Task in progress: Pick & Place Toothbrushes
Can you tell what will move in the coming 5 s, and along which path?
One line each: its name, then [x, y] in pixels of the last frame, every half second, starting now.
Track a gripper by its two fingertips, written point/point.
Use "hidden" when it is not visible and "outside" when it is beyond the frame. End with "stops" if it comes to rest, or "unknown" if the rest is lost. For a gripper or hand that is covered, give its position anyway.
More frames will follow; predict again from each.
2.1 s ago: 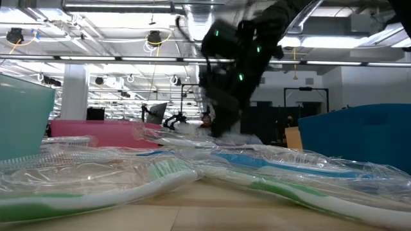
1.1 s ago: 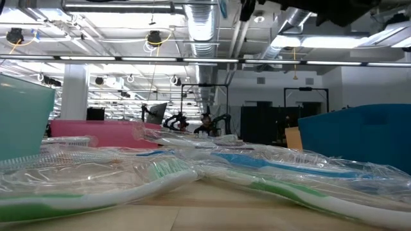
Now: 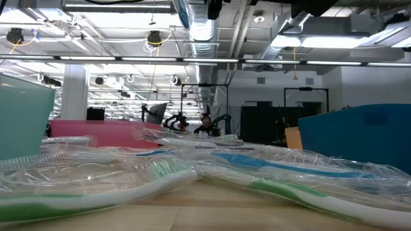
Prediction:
wrapped blue toothbrush: [180, 6] [180, 6] [178, 6] [146, 13] [114, 21] [15, 8] hidden hidden hidden hidden hidden

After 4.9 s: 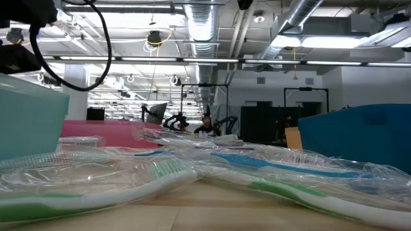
robot's right gripper: outside outside outside outside outside outside outside outside outside/[181, 30] [208, 29]/[204, 68] [224, 51]/[218, 82]

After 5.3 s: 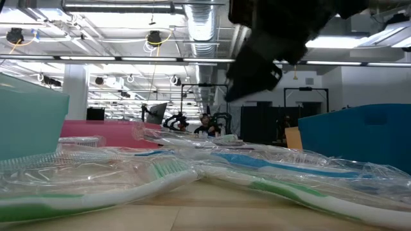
wrapped purple toothbrush: [215, 144] [215, 144] [215, 144] [215, 145] [214, 145] [215, 145] [218, 144] [218, 90] [234, 10] hidden hidden
wrapped blue and white toothbrush: [273, 165] [273, 165] [273, 165] [273, 165] [274, 165] [273, 165] [265, 164] stops
robot's right gripper: [228, 83]/[226, 103] [241, 140]/[239, 146] [249, 141]/[246, 149] [266, 170]/[259, 165] [244, 163]/[245, 161] [239, 161]/[241, 160] [236, 160]/[237, 160] [218, 94]/[219, 95] [224, 12]/[224, 13] outside outside

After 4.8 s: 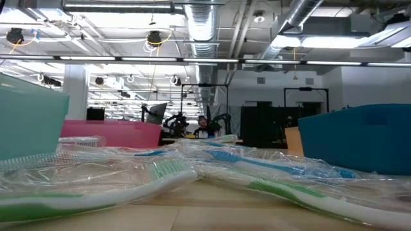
wrapped purple toothbrush: hidden hidden hidden hidden hidden hidden hidden hidden [154, 28] [143, 76] [126, 102]
robot's left gripper: outside outside outside outside outside outside outside outside [163, 1]/[163, 0] [148, 79]/[148, 79] [125, 114]/[125, 115]
robot's right gripper: outside outside outside outside outside outside outside outside outside outside/[182, 1] outside

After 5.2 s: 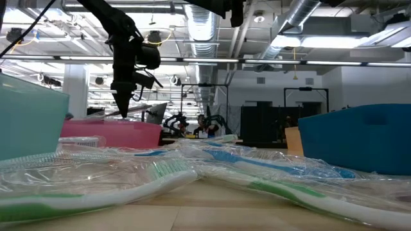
robot's left gripper: [124, 116]/[124, 116] [122, 117]/[122, 117] [115, 123]/[115, 123] [115, 121]/[116, 122] [136, 88]/[138, 89] [169, 31]/[167, 22] outside outside [170, 32]/[172, 26] [173, 22]/[174, 17] [173, 21]/[174, 16]
robot's right gripper: outside outside outside outside/[180, 0] outside/[180, 4] outside/[180, 3] outside outside outside outside outside

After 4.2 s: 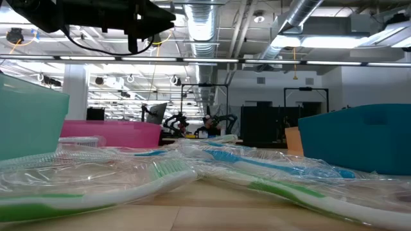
robot's left gripper: [173, 23]/[175, 17] [173, 21]/[174, 16] [173, 21]/[174, 16] [173, 22]/[174, 17] [174, 17]/[175, 12] [174, 16]/[175, 10] [174, 12]/[175, 7] outside outside outside outside
robot's right gripper: outside outside outside outside outside outside outside outside/[207, 5] outside outside outside

